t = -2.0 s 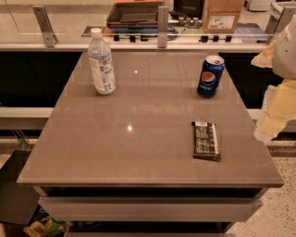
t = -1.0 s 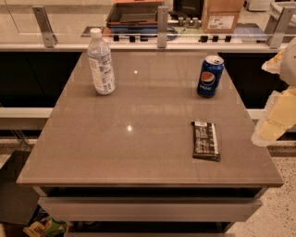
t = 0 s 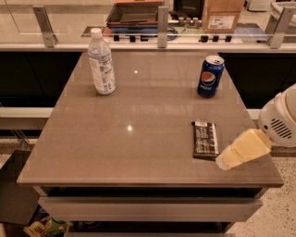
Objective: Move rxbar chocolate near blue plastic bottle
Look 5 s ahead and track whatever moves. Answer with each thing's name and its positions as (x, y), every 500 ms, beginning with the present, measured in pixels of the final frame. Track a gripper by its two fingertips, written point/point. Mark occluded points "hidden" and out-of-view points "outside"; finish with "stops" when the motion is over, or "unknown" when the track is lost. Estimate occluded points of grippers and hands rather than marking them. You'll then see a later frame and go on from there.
robot gripper with yellow fingers: (221, 164)/(262, 112) (212, 159)/(254, 119) (209, 158)/(251, 121) (207, 158)/(251, 124) (205, 159)/(248, 125) (201, 158)/(242, 125) (197, 158)/(236, 126) (194, 159)/(231, 127) (191, 160)/(228, 127) (191, 156)/(223, 128) (191, 153)/(217, 129)

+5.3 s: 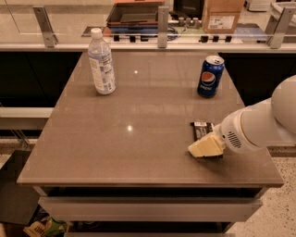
black rxbar chocolate bar: (207, 140) (204, 140) (204, 139) (204, 139) (193, 129) (179, 116) (175, 113) (166, 108) (156, 103) (146, 98) (135, 93)
robot gripper with yellow fingers: (191, 150)/(214, 130) (194, 148)/(210, 132) (196, 147)/(208, 133) (196, 147)/(209, 132) (185, 137)/(198, 123) (170, 124)/(183, 110) (166, 121)/(179, 107) (158, 115)/(170, 102) (149, 110)/(160, 97) (138, 104)/(150, 92) (128, 98)/(139, 87)

